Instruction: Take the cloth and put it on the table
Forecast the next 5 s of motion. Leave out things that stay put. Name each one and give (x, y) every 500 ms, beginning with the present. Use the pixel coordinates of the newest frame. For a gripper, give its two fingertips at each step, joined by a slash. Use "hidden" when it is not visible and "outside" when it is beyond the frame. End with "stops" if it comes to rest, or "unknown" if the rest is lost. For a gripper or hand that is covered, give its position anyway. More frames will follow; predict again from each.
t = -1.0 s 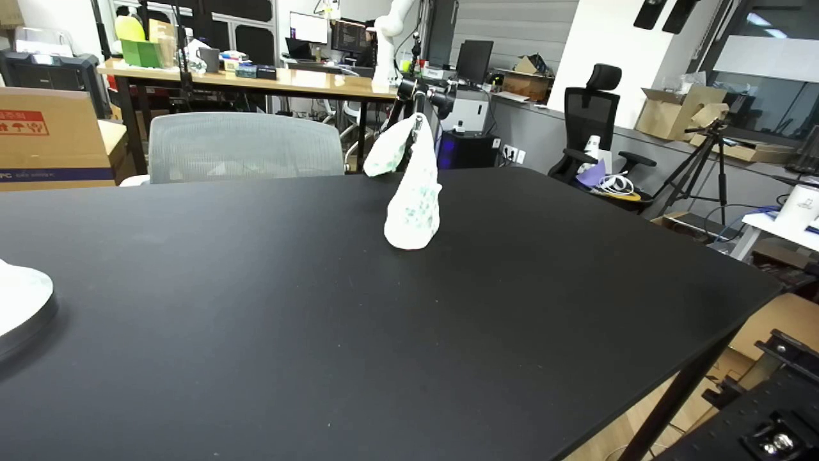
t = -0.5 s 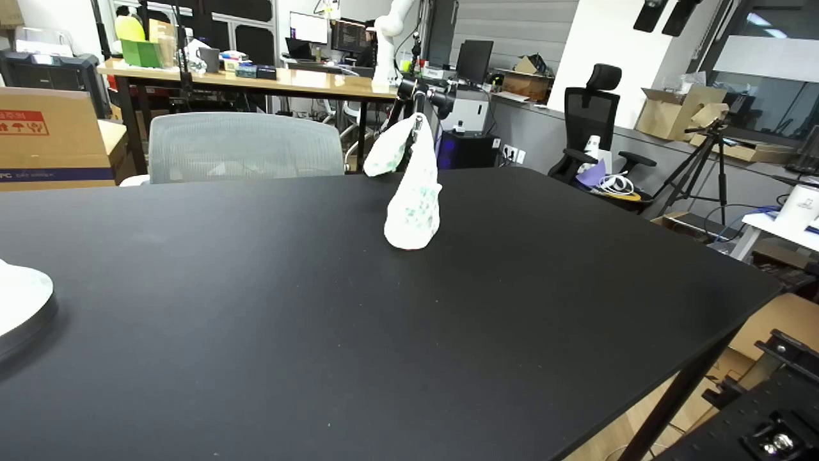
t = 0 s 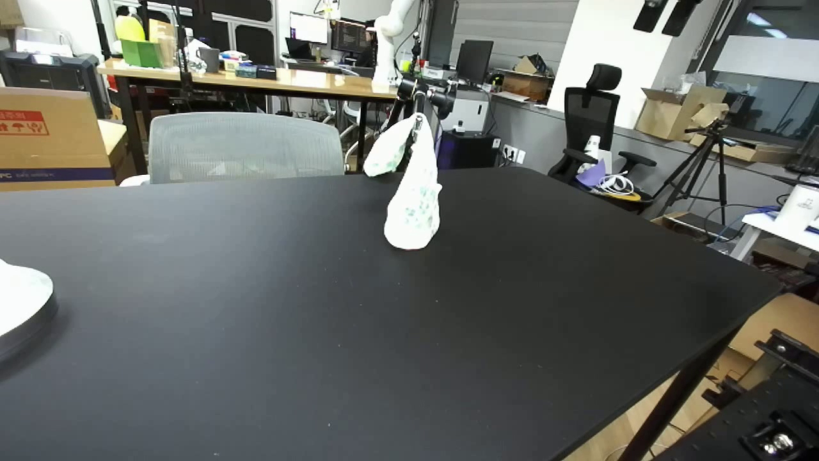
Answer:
white cloth with green pattern: (408, 190) (408, 190) (408, 190) (408, 190) (408, 190) (408, 190) (408, 190) (408, 190) (408, 182) (417, 159) (422, 188)
gripper: (670, 32)/(645, 29) (628, 54)/(600, 55) (612, 61)/(582, 62) (561, 78)/(520, 77) (492, 93)/(446, 85) (461, 110)/(414, 101) (443, 126)/(404, 120) (426, 128)/(412, 126) (418, 120)/(416, 120) (433, 86)/(432, 86) (429, 110)/(427, 110)

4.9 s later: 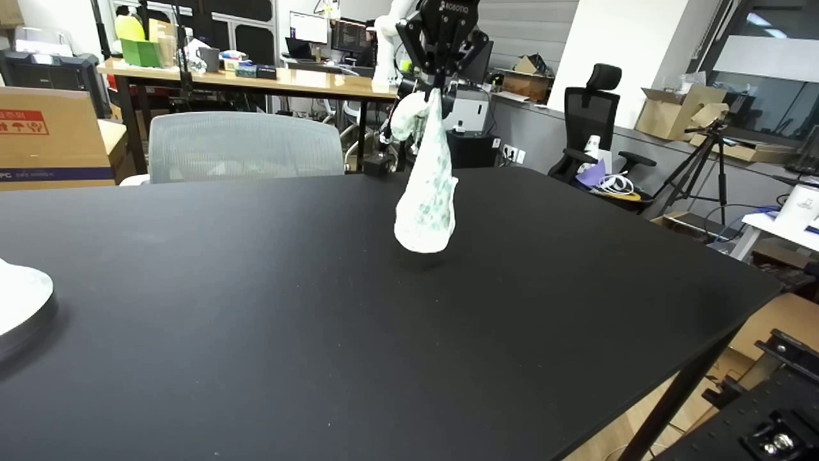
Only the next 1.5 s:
white cloth with green pattern: (425, 182) (402, 225) (406, 240) (409, 245)
gripper: (433, 103)/(431, 103) (410, 163)/(409, 163) (424, 195)/(411, 202) (432, 187)/(397, 203)

